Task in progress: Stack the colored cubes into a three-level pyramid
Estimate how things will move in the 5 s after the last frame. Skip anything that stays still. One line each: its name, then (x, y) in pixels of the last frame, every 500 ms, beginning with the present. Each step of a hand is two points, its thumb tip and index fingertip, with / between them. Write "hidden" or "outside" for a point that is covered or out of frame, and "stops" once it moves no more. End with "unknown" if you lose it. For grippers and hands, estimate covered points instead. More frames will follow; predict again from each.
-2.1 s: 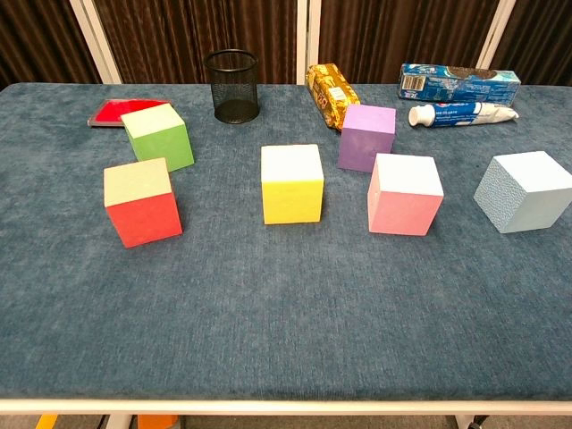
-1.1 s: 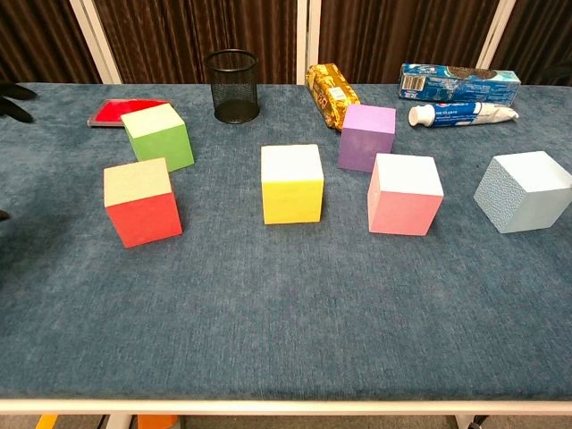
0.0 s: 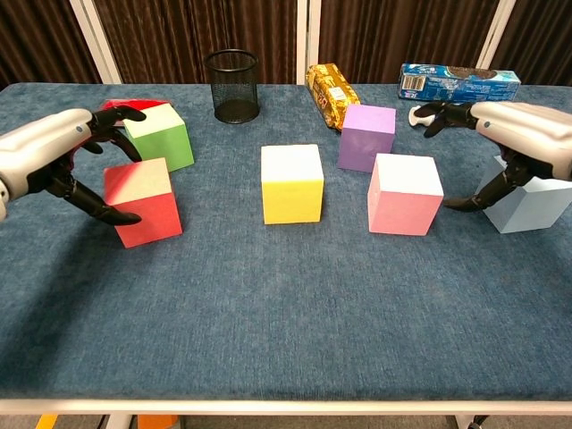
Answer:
red cube: (143, 202) (143, 202) (143, 202) (145, 197) (168, 188) (182, 183) (198, 182) (207, 186) (211, 188) stops
yellow cube: (292, 183) (292, 183) (292, 183) (292, 183) (292, 183) (292, 183) (292, 183) (292, 183) (289, 183) (280, 183) (272, 183)
pink cube: (404, 194) (403, 192) (417, 135) (416, 136) (395, 152) (375, 159) (358, 166) (352, 173) (347, 178) (339, 180) (330, 179)
left robot hand: (140, 219)/(146, 117) (148, 214)/(148, 114) (142, 211)/(135, 110) (149, 209)/(139, 113) (170, 202)/(177, 101) (183, 198)/(194, 97) (197, 198)/(208, 97) (207, 201)/(218, 102) (212, 203)/(222, 105) (216, 202)/(225, 105) (216, 200)/(224, 103)
right robot hand: (443, 204)/(415, 114) (425, 207)/(396, 118) (439, 150)/(424, 47) (439, 147)/(411, 48) (416, 162)/(386, 68) (397, 169)/(365, 79) (379, 175)/(343, 89) (373, 182)/(335, 97) (368, 186)/(328, 103) (360, 188)/(320, 106) (351, 186)/(311, 104)

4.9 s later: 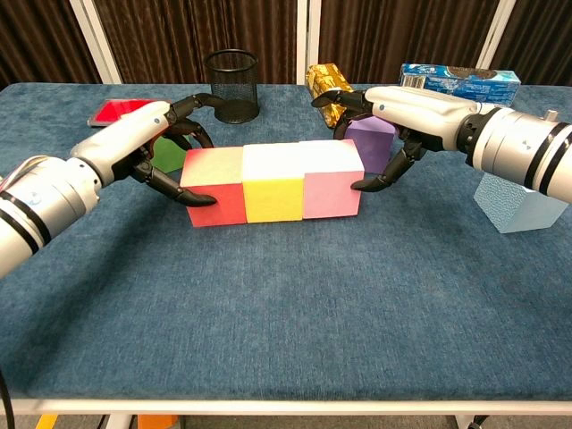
red cube: (214, 186) (213, 187) (214, 188) (214, 187) (214, 187) (214, 187) (212, 187) (211, 187) (209, 187) (205, 188) (202, 188)
yellow cube: (273, 182) (271, 183) (273, 184) (272, 183) (272, 183) (272, 183) (270, 182) (269, 182) (266, 182) (263, 183) (261, 184)
left robot hand: (216, 200)/(224, 103) (214, 201)/(223, 105) (216, 204)/(225, 106) (214, 204)/(229, 102) (214, 178)/(224, 67) (201, 168)/(214, 58) (184, 162)/(194, 48) (175, 159)/(183, 46) (172, 159)/(180, 48) (177, 163)/(189, 55) (175, 164)/(185, 55)
right robot hand: (351, 186)/(312, 104) (348, 189)/(307, 106) (355, 200)/(309, 118) (366, 203)/(316, 114) (383, 181)/(334, 85) (366, 193)/(317, 101) (353, 185)/(311, 100) (353, 179)/(309, 94) (350, 179)/(306, 96) (352, 183)/(307, 100) (347, 185)/(301, 101)

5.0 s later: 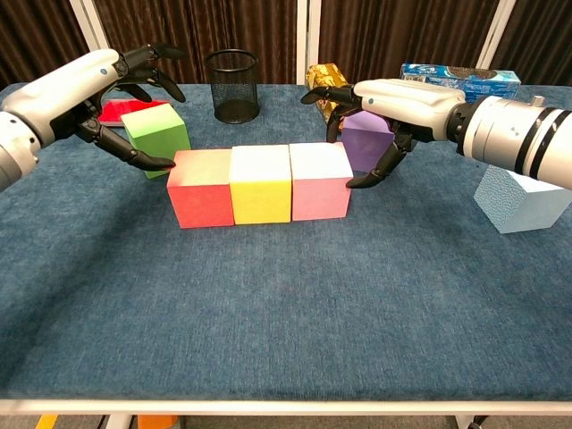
left robot hand: (175, 164)/(185, 55) (176, 164)/(185, 55) (171, 163)/(179, 54) (171, 164)/(179, 55) (172, 165)/(180, 57) (171, 166)/(180, 58) (152, 139)/(159, 19) (105, 99)/(97, 0) (116, 130)/(106, 48) (129, 128)/(116, 50) (163, 129)/(145, 55)
right robot hand: (347, 185)/(301, 101) (349, 189)/(299, 101) (334, 189)/(286, 102) (334, 187)/(290, 100) (329, 189)/(284, 102) (328, 191)/(283, 106) (354, 161)/(307, 63) (435, 95)/(409, 0) (481, 87)/(463, 0) (468, 83)/(451, 0) (478, 92)/(458, 6)

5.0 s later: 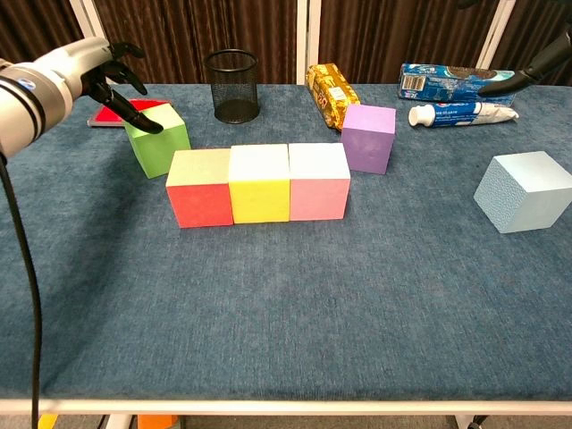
green cube: (157, 140) (157, 140) (149, 121) (116, 95) (97, 98) (90, 103) (112, 88) (165, 80) (213, 97) (230, 105) (242, 116)
purple cube: (367, 139) (367, 139) (367, 139) (367, 139) (367, 139) (367, 139) (385, 104) (396, 73) (374, 92) (342, 108) (326, 111)
left robot hand: (163, 129)/(145, 55) (163, 141)/(143, 70) (151, 123)/(132, 49) (113, 99)/(103, 12) (90, 102)/(87, 13) (83, 106)/(83, 19) (104, 89)/(98, 9) (159, 80)/(147, 0) (209, 98)/(206, 3) (227, 109)/(233, 11) (240, 120)/(249, 21)
right robot hand: (478, 92)/(458, 6) (477, 100)/(458, 15) (458, 108)/(439, 23) (407, 116)/(388, 26) (372, 133)/(356, 55) (365, 147)/(349, 72) (383, 109)/(366, 38) (399, 77)/(373, 0) (380, 96)/(345, 6) (346, 112)/(301, 22) (329, 114)/(286, 25)

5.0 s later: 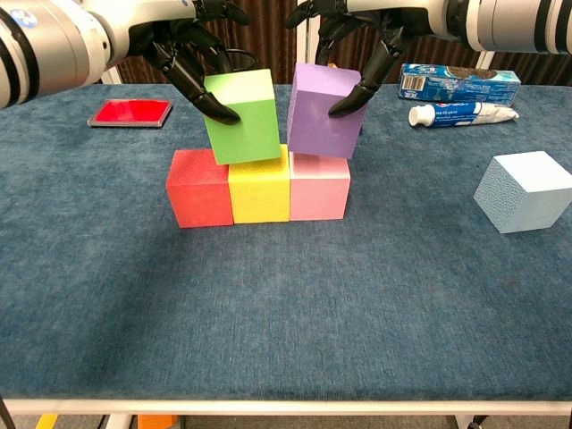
purple cube: (326, 111) (323, 113) (324, 117) (323, 115) (322, 115) (320, 117) (319, 115) (317, 113) (314, 115) (313, 117) (311, 121)
left robot hand: (240, 120)/(249, 21) (251, 122)/(267, 21) (248, 110)/(265, 12) (250, 111)/(265, 13) (249, 114)/(264, 16) (246, 114)/(263, 16) (242, 114)/(262, 14) (241, 115)/(262, 14) (240, 116)/(259, 18) (238, 120)/(255, 22) (233, 124)/(250, 28)
right robot hand: (329, 114)/(286, 25) (322, 115)/(276, 27) (324, 121)/(276, 32) (323, 118)/(275, 30) (322, 119)/(274, 31) (320, 121)/(273, 34) (320, 118)/(273, 31) (317, 116)/(272, 28) (314, 118)/(270, 31) (313, 120)/(269, 33) (311, 125)/(268, 40)

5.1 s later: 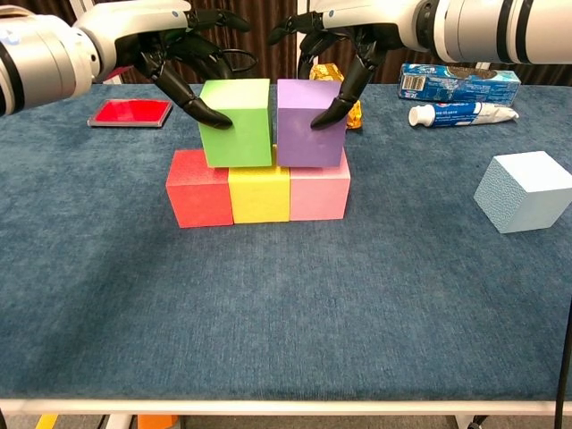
green cube: (236, 123) (234, 126) (233, 128) (231, 130) (229, 130) (225, 133) (224, 135) stops
purple cube: (311, 122) (307, 125) (304, 127) (304, 128) (299, 130) stops
left robot hand: (232, 124)/(249, 29) (231, 127)/(248, 32) (229, 129)/(247, 35) (227, 131)/(243, 38) (224, 131)/(241, 38) (221, 134)/(237, 41) (220, 137)/(236, 44) (219, 138)/(237, 44) (219, 134)/(240, 36) (175, 95)/(184, 15) (105, 45)/(94, 0)
right robot hand: (311, 126)/(268, 41) (307, 127)/(264, 44) (303, 129)/(261, 46) (303, 131)/(262, 48) (299, 132)/(256, 50) (296, 135)/(254, 54) (296, 137)/(254, 56) (296, 137)/(252, 55) (301, 132)/(254, 46) (296, 118)/(251, 26) (279, 105)/(237, 9)

